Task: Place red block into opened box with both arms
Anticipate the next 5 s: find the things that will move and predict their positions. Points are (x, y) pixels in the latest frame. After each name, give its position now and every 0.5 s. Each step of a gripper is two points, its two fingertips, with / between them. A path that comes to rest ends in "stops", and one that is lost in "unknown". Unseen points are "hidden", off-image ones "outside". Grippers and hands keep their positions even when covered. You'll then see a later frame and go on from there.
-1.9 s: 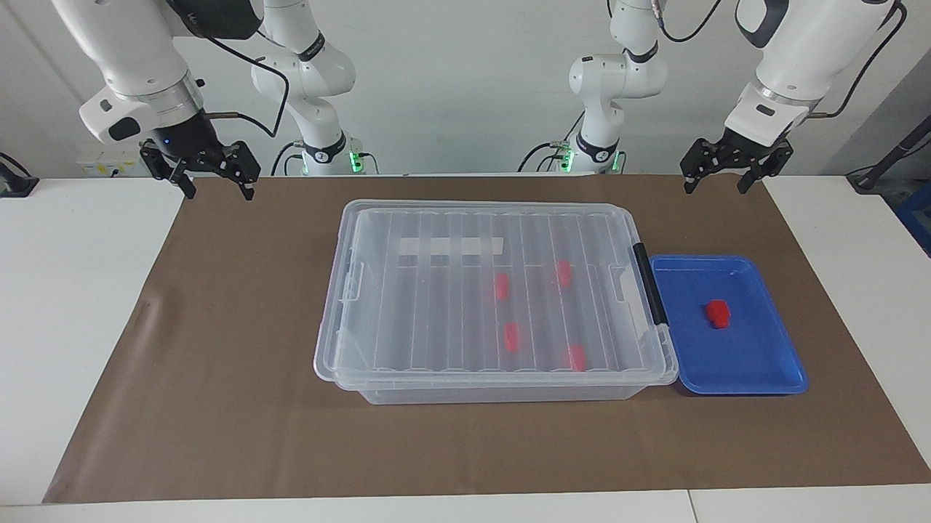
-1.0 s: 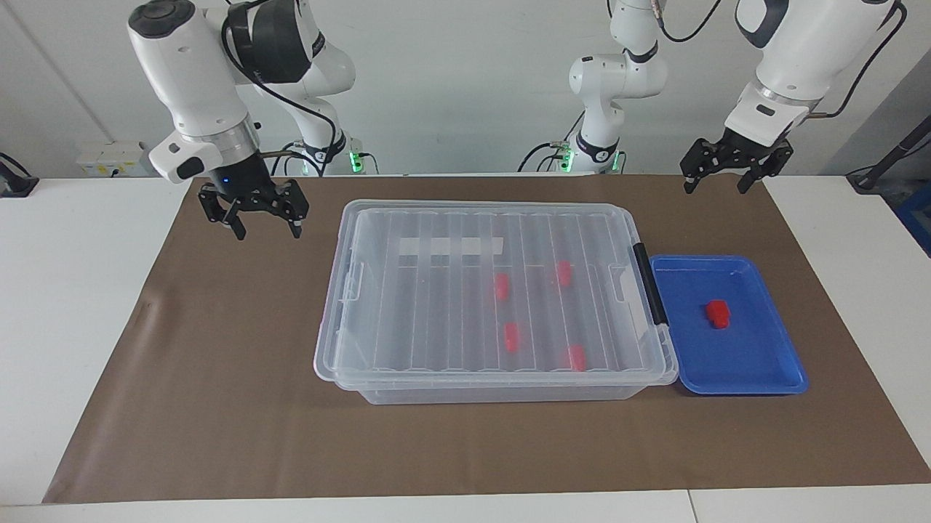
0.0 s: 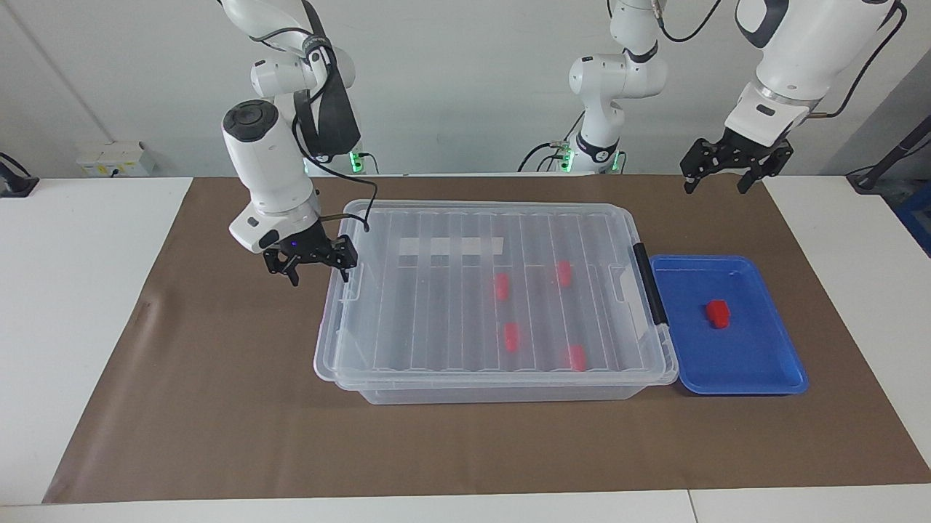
clear plastic box lid: (490, 289) (481, 291) (458, 292) (441, 292) (431, 291) (418, 291) (405, 289) (397, 289) (389, 289) (383, 289) (378, 289)
robot's left gripper: (692, 189)/(741, 188) (692, 189)/(741, 188) (692, 189)/(741, 188) (692, 189)/(741, 188) (692, 189)/(741, 188) (692, 189)/(742, 188) (704, 190)/(752, 188) (743, 202)/(791, 199) (732, 240)/(774, 233) (727, 289)/(765, 282) (702, 313)/(739, 308)
robot's right gripper: (298, 283)/(344, 279) (285, 286)/(333, 284) (261, 288)/(309, 288) (246, 285)/(294, 287) (237, 283)/(285, 286) (225, 281)/(273, 284) (215, 279)/(263, 283) (208, 275)/(256, 280) (200, 267)/(247, 273) (196, 265)/(243, 272) (191, 264)/(239, 271)

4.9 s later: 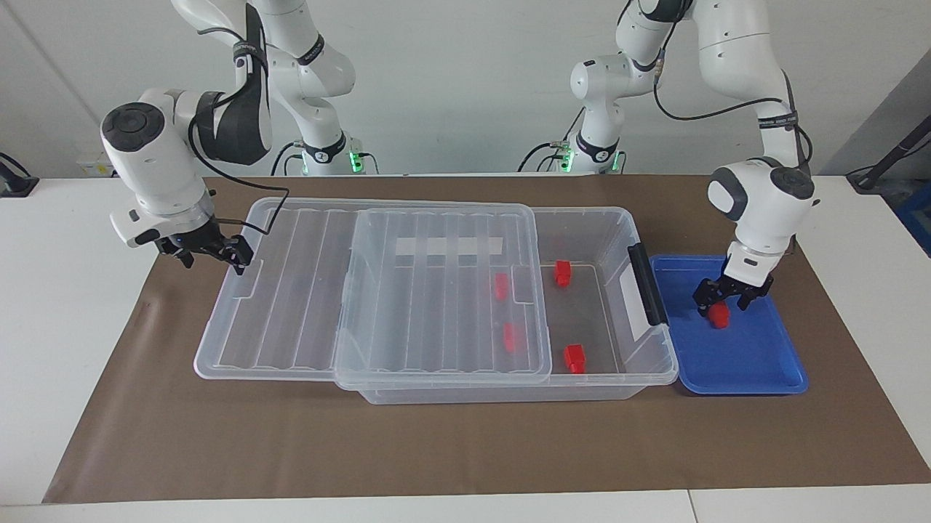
red block: (719, 314) (719, 314) (719, 314) (736, 297) (707, 273) (645, 279) (609, 294) (592, 313) (584, 322) stops
robot's left gripper: (705, 313)/(742, 307) (700, 312)/(738, 309) (708, 315)/(723, 313) (724, 298)/(737, 295) (712, 268)/(723, 262) (626, 279)/(638, 273) (598, 298)/(611, 292) (582, 319)/(594, 314) (575, 325)/(587, 320) (568, 327)/(596, 313) (576, 307)/(608, 287)
robot's right gripper: (191, 264)/(239, 271) (187, 250)/(237, 257) (184, 194)/(235, 199) stops

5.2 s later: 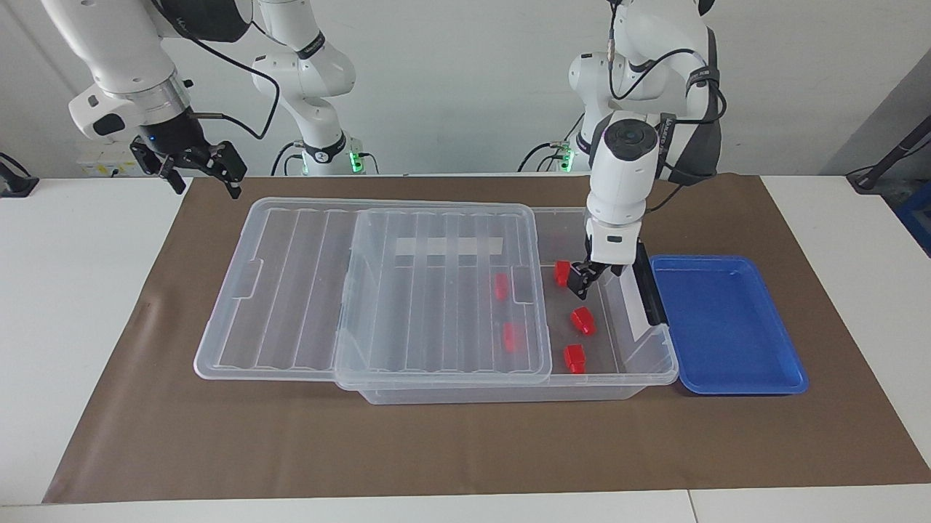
robot's left gripper: (583, 296)/(615, 274) (640, 266)/(676, 243) (708, 220)/(755, 206) (717, 206)/(763, 196) (725, 204)/(770, 194) (713, 204)/(759, 196) (708, 198)/(756, 191) stops
robot's right gripper: (183, 190)/(235, 195) (183, 190)/(235, 195) (183, 190)/(235, 195) (183, 190)/(235, 195) (183, 190)/(235, 195) (183, 190)/(234, 195) (173, 194)/(226, 197) (155, 232)/(192, 231) (185, 279)/(186, 279) (206, 291)/(206, 291) (219, 292)/(220, 292)

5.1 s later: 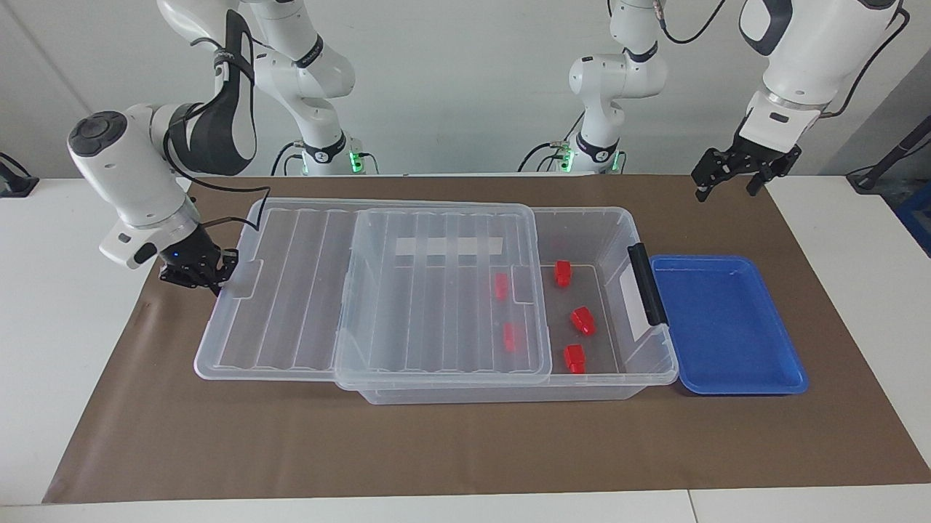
clear plastic box lid: (378, 289) (401, 289) (427, 289) (451, 289) (467, 289) (481, 289) (485, 289) (489, 289) stops
robot's right gripper: (221, 293)/(221, 292) (238, 294)/(239, 294) (266, 295)/(267, 295) (289, 294)/(290, 294) (314, 293)/(314, 293) (319, 292)/(320, 292) (323, 292)/(323, 292) (326, 291)/(326, 291) (328, 291)/(329, 291) (331, 290)/(331, 290) (284, 283)/(286, 283)

